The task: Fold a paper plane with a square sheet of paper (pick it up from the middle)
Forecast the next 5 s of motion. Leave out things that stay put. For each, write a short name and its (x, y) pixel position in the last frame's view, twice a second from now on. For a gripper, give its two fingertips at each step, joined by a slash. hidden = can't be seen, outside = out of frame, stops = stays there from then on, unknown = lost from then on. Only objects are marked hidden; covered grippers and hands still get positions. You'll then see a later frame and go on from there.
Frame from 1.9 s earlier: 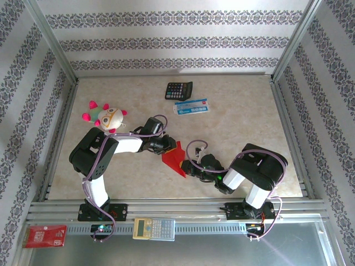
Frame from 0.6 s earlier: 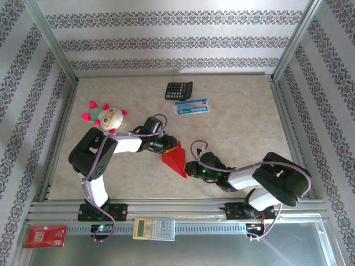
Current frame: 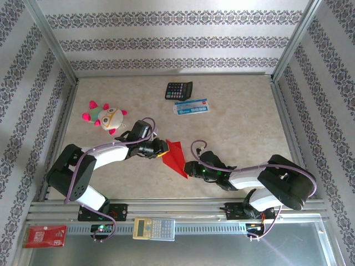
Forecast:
robot's left gripper: (166, 152)/(169, 150) (165, 157)/(166, 157) (167, 158)/(167, 157) (167, 158)/(167, 157) (167, 158)/(167, 157) (166, 156)/(167, 156) (175, 157)/(176, 156) (180, 157)/(181, 156) (179, 157)/(179, 157) (177, 156)/(177, 156) (176, 157)/(177, 157)
robot's right gripper: (184, 167)/(186, 167) (177, 160)/(179, 160) (177, 162)/(180, 162) (178, 159)/(181, 159) (179, 158)/(180, 158) (181, 162)/(181, 162) (182, 166)/(182, 166) stops

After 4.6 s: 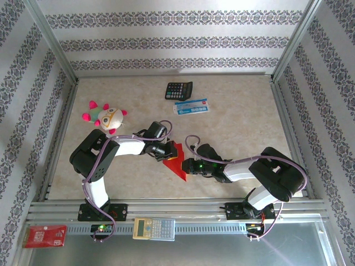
robot's right gripper: (181, 166)/(182, 166) (181, 166)/(182, 166) (181, 165)/(183, 166) (184, 171)/(186, 171) (184, 171)/(186, 171) (186, 169)/(189, 169) (183, 171)/(185, 171) (183, 173)/(185, 173) (183, 172)/(185, 172) (181, 172)/(183, 172) (181, 174)/(183, 174)

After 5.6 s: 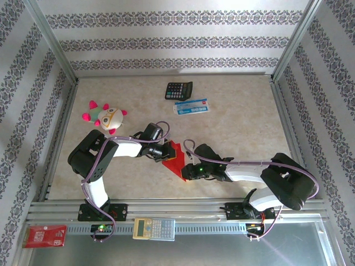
robot's right gripper: (181, 174)/(183, 174) (182, 175)/(183, 175) (182, 175)/(183, 175) (180, 173)/(182, 173) (180, 176)/(182, 176) (182, 177)/(183, 177) (182, 179)/(184, 179) (187, 184)/(188, 184) (176, 170)/(177, 170) (177, 172)/(178, 172) (180, 174)/(180, 174)

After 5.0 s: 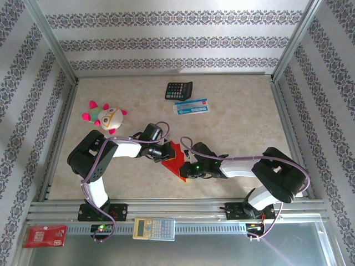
robot's left gripper: (175, 157)/(175, 157) (175, 158)/(175, 157) (175, 158)/(175, 157) (175, 158)/(175, 157) (175, 158)/(175, 157) (175, 157)/(175, 157) (173, 153)/(176, 152) (180, 168)/(180, 168) (181, 168)/(181, 168) (179, 168)/(180, 168) (176, 165)/(176, 165)

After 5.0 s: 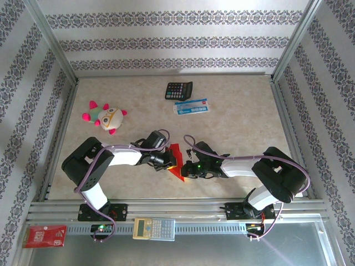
red folded paper: (172, 160) (172, 160) (172, 160) (172, 160) (172, 160) (173, 160) (174, 161) (175, 161) (175, 161) (174, 161) (181, 155)
robot's left gripper: (176, 165)/(176, 165) (171, 158)/(171, 158) (169, 154)/(169, 154) (166, 147)/(167, 146) (161, 137)/(162, 137) (162, 140)/(165, 138) (170, 155)/(171, 154) (171, 155)/(171, 155) (171, 155)/(171, 155) (171, 155)/(171, 155) (171, 151)/(173, 150)
robot's right gripper: (182, 175)/(182, 175) (181, 175)/(181, 175) (181, 175)/(181, 175) (181, 175)/(181, 175) (181, 175)/(181, 175) (186, 169)/(189, 169) (186, 168)/(191, 169) (184, 169)/(190, 170) (182, 169)/(187, 170) (183, 170)/(186, 171) (184, 168)/(184, 168)

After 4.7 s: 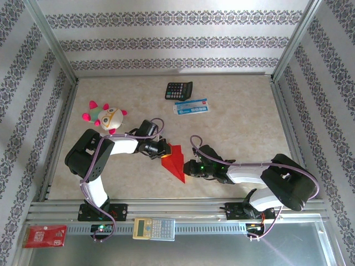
red folded paper: (174, 161) (185, 151) (219, 120) (199, 152) (188, 156) (187, 157) (188, 157) (188, 155) (189, 151) (188, 153) (186, 158)
robot's left gripper: (171, 154)/(172, 154) (168, 146)/(172, 144) (155, 128)/(159, 126) (142, 136)/(146, 133) (142, 145)/(145, 142) (174, 159)/(174, 159) (180, 157)/(180, 157) (185, 154)/(186, 153) (182, 145)/(184, 145) (185, 158)/(185, 158) (182, 168)/(182, 168)
robot's right gripper: (183, 169)/(184, 170) (188, 164)/(188, 164) (215, 132)/(215, 132) (190, 166)/(190, 165) (177, 167)/(181, 166) (185, 162)/(186, 162) (184, 164)/(185, 164) (201, 152)/(204, 153) (207, 153)/(211, 154) (206, 151)/(213, 154) (198, 155)/(206, 158)

